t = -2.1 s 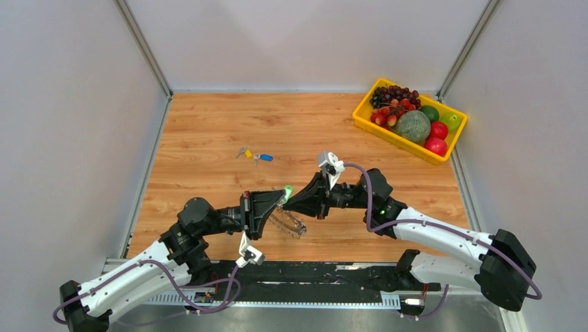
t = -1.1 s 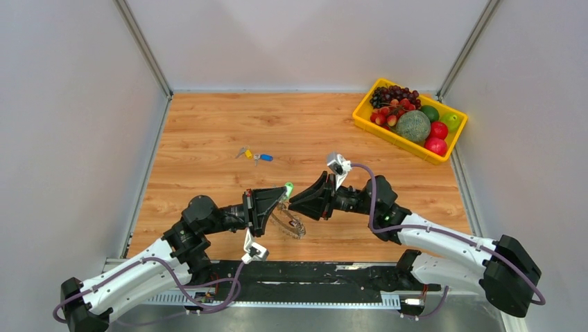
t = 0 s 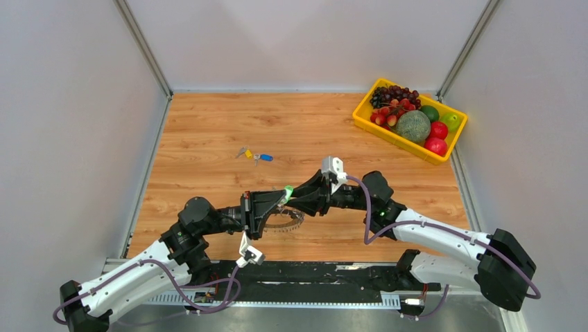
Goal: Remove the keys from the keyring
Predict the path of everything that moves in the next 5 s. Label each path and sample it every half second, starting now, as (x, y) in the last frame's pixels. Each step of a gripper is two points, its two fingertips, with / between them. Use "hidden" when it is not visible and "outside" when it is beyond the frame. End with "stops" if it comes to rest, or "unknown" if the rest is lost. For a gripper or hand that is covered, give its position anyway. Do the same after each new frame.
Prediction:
large metal keyring: (281, 219) (284, 222) (281, 221) (279, 223) (285, 222) (290, 215) (292, 205) (303, 201) (306, 219) stops
green-headed key: (287, 194) (287, 193) (286, 193) (286, 193) (288, 192) (285, 187) (277, 188) hidden (311, 206) (314, 212) (315, 213)
black-headed key: (293, 215) (279, 216) (286, 228) (293, 216) (279, 216) (281, 211) hidden (312, 204) (321, 217) (326, 217) (328, 213)
robot's left gripper: (286, 194)/(286, 194) (286, 193)/(286, 193) (286, 193)/(286, 193) (285, 193)/(285, 193) (287, 193)/(287, 193) (286, 186)/(286, 186) (280, 169)/(280, 169) (297, 200)/(297, 200) (311, 214)/(311, 214) stops
robot's right gripper: (284, 202)/(285, 194) (284, 221)/(283, 212) (286, 219)/(286, 210) (286, 196)/(287, 189) (288, 185)/(289, 180) (305, 196)/(308, 186) (311, 201)/(314, 192) (320, 199)/(323, 191) (320, 209)/(323, 201) (314, 221)/(315, 212) (315, 221)/(318, 205)

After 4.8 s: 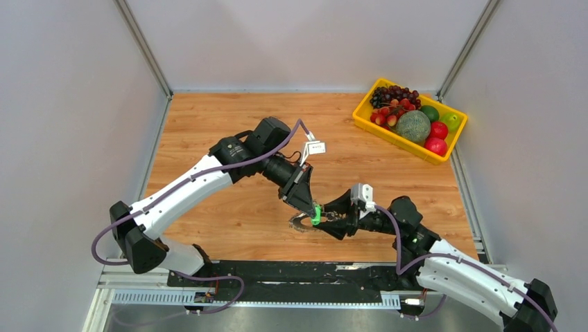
large metal keyring: (312, 222) (305, 219) (313, 209) (318, 196) (314, 184) (308, 171) (304, 165) (303, 165) (301, 163) (302, 164) (309, 171)
green-headed key: (316, 215) (313, 211) (305, 198) (307, 191) (306, 185) (304, 178) (302, 174) (302, 172) (301, 171) stops
black-headed key: (332, 216) (321, 205) (314, 189) hidden hidden hidden hidden hidden hidden hidden hidden
robot's left gripper: (315, 215)/(315, 215) (311, 213)/(311, 213) (303, 202)/(304, 204) (307, 184)/(308, 194) (298, 172)/(302, 186) (298, 169)/(303, 183) (303, 165)/(307, 178) (306, 168)/(308, 175) (306, 168)/(309, 175) (306, 172)/(306, 174) (307, 168)/(307, 168)
robot's right gripper: (312, 224)/(315, 209) (311, 210)/(311, 209) (316, 196)/(317, 195) (318, 185)/(318, 184) (320, 176)/(320, 176) (315, 166)/(315, 165) (311, 163)/(312, 162) (309, 164)/(309, 163) (310, 162)/(310, 161) (310, 161)/(310, 161) (316, 168)/(316, 168)

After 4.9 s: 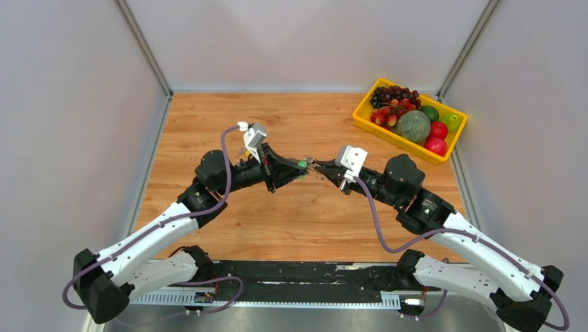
large metal keyring: (310, 168) (302, 196) (301, 203) (291, 220) (295, 234) (299, 231) (302, 223) (302, 221) (308, 219) (316, 217) (308, 226)
green-headed key: (302, 165) (302, 182) (294, 197) (296, 205) (298, 212) stops
black-headed key: hidden (322, 192) (318, 195) (312, 215) (309, 241) (307, 246) (306, 243) (305, 241) (316, 234) (329, 226) (324, 232)
robot's left gripper: (307, 169)/(307, 169) (303, 184)/(303, 184) (294, 202)/(294, 202) (295, 209)/(295, 209) (297, 217)/(297, 217) (299, 219)/(299, 219) (299, 220)/(299, 220) stops
robot's right gripper: (315, 165)/(316, 165) (315, 196)/(321, 184) (320, 196)/(327, 184) (310, 204)/(313, 194) (307, 212)/(308, 202) (305, 220)/(305, 211) (304, 218)/(304, 217) (306, 212)/(306, 212) (311, 203)/(311, 203) (317, 202)/(317, 202) (312, 209)/(312, 209)

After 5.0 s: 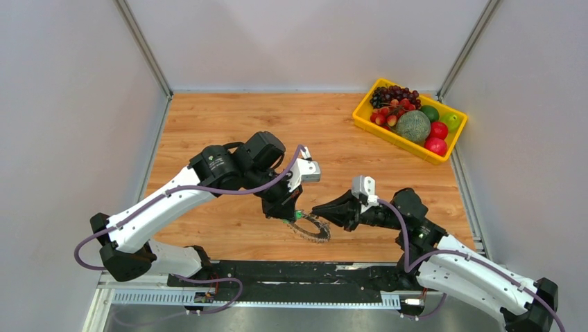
large metal keyring: (307, 227) (294, 235) (296, 236) (297, 234) (301, 229) (302, 223) (308, 219) (311, 218) (311, 218) (302, 215) (310, 219)
green-headed key: (298, 216) (297, 216) (297, 216) (298, 216) (296, 215) (295, 213) (299, 214) (302, 213) (303, 208) stops
black-headed key: (323, 233) (314, 235) (310, 239) (308, 238) (309, 233) (312, 229) (316, 228) (319, 229) (316, 229) (290, 223) (303, 231)
robot's left gripper: (295, 221)/(295, 221) (294, 220)/(294, 220) (295, 221)/(295, 221) (295, 221)/(295, 221) (294, 221)/(294, 221) (293, 218)/(293, 218) (296, 220)/(296, 220) (303, 219)/(303, 219) (301, 211)/(301, 211) stops
robot's right gripper: (312, 210)/(312, 210) (314, 218)/(314, 211) (305, 220)/(305, 209) (302, 222)/(301, 213) (300, 217)/(300, 217) (303, 207)/(303, 207) (310, 205)/(310, 205) (312, 204)/(312, 204) (316, 208)/(316, 208) stops

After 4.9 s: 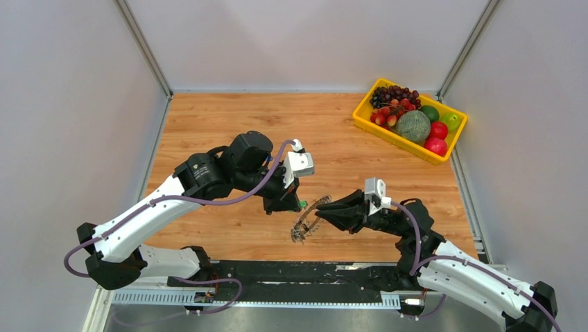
black-headed key: (302, 230) (310, 233) (301, 230) (304, 229) (313, 230) (313, 230) (315, 227) (317, 226) (321, 226) (324, 226) (317, 230)
robot's right gripper: (315, 212)/(316, 208) (309, 212)/(310, 204) (307, 215)/(308, 203) (305, 210)/(305, 209) (312, 206)/(312, 206) (313, 208)/(314, 206) (310, 211)/(312, 197) (303, 214)/(304, 201) (303, 209)/(303, 209) (315, 206)/(315, 206) (314, 213)/(317, 201)

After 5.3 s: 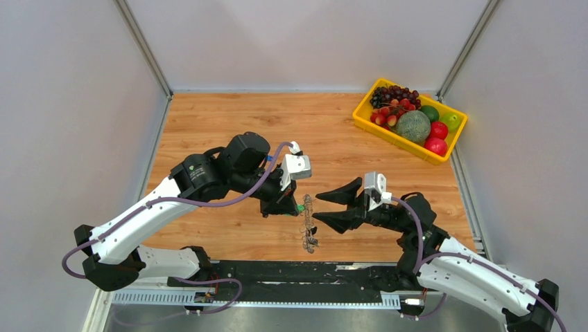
large metal keyring: (308, 223) (302, 223) (301, 223) (313, 220) (310, 222) (309, 223) (306, 220) (296, 218) (284, 219) (301, 224) (314, 222)
black-headed key: (314, 232) (313, 228) (312, 229) (322, 228) (315, 231) (317, 231) (315, 229) (308, 231) (296, 234) (308, 231) (329, 225)
robot's right gripper: (312, 214)/(315, 197) (303, 216)/(304, 201) (303, 211)/(303, 211) (318, 208)/(318, 207) (312, 217)/(315, 201) (303, 215)/(303, 203) (302, 211)/(302, 211) (317, 209)/(317, 208) (311, 216)/(313, 200) (303, 210)/(303, 208) (315, 208)/(315, 208)

